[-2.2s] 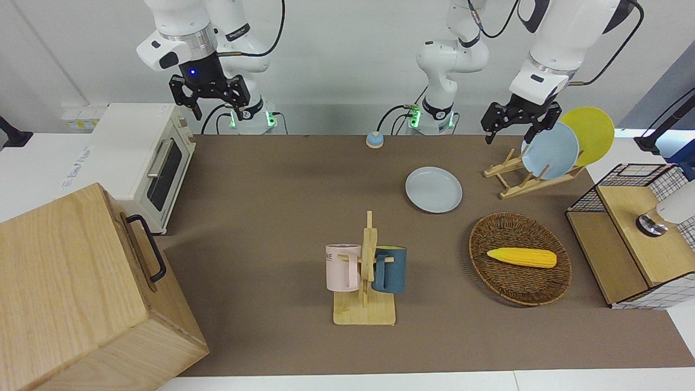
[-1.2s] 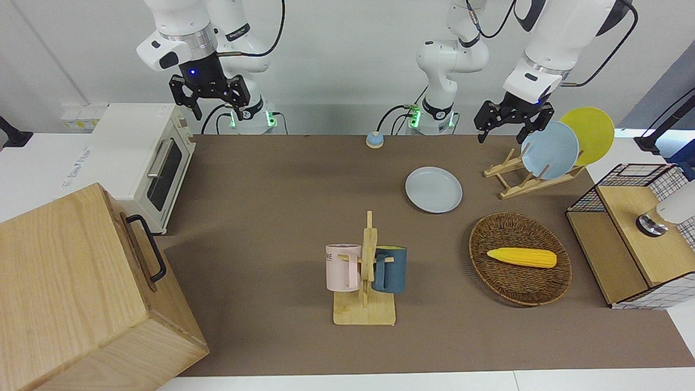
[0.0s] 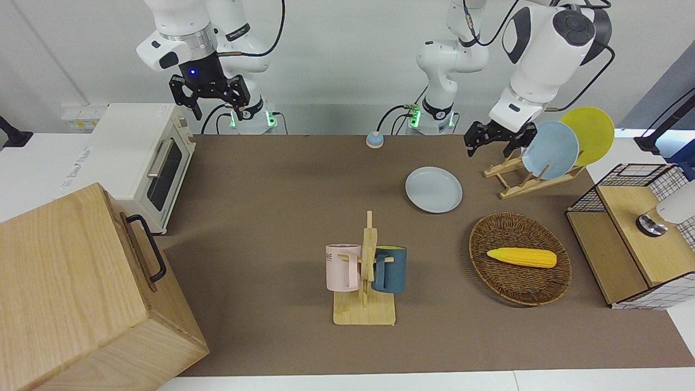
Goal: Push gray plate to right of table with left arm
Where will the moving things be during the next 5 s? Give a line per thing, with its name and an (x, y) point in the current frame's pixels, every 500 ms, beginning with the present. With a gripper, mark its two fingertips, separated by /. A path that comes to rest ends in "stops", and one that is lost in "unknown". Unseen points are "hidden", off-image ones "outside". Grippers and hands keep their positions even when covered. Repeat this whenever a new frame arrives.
gray plate: (433, 189) (433, 189) (433, 189) (433, 189) (433, 189) (433, 189) (432, 189) (423, 188) (419, 188) (402, 187) (380, 186)
robot's left gripper: (468, 167)/(499, 166) (462, 176)/(490, 175) (458, 186)/(483, 184) (454, 189)/(479, 187) (448, 186)/(472, 184) (453, 185)/(463, 184) (456, 185)/(458, 185) (446, 184)/(446, 184) (431, 183)/(432, 183) (416, 181)/(417, 181) (394, 180)/(395, 179)

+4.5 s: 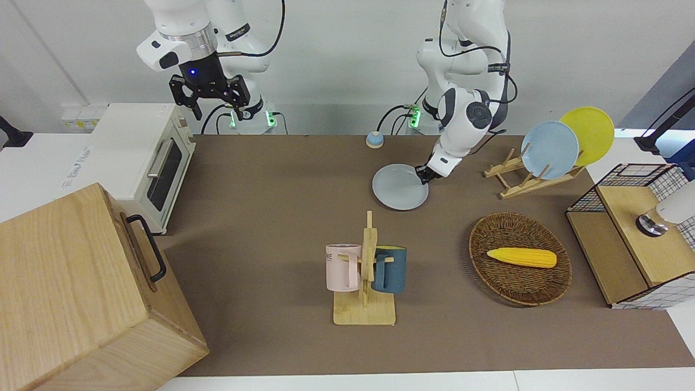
gray plate: (401, 187) (378, 186) (355, 184) (333, 183) (314, 183) (308, 186) stops
robot's left gripper: (415, 181)/(415, 181) (393, 179)/(393, 179) (378, 178)/(378, 177) (355, 176)/(356, 176) (337, 177)/(338, 177) (332, 180)/(333, 180) (325, 181)/(331, 180) (316, 178)/(337, 175) (339, 173)/(361, 170) (385, 166)/(409, 162) (425, 160)/(452, 155)

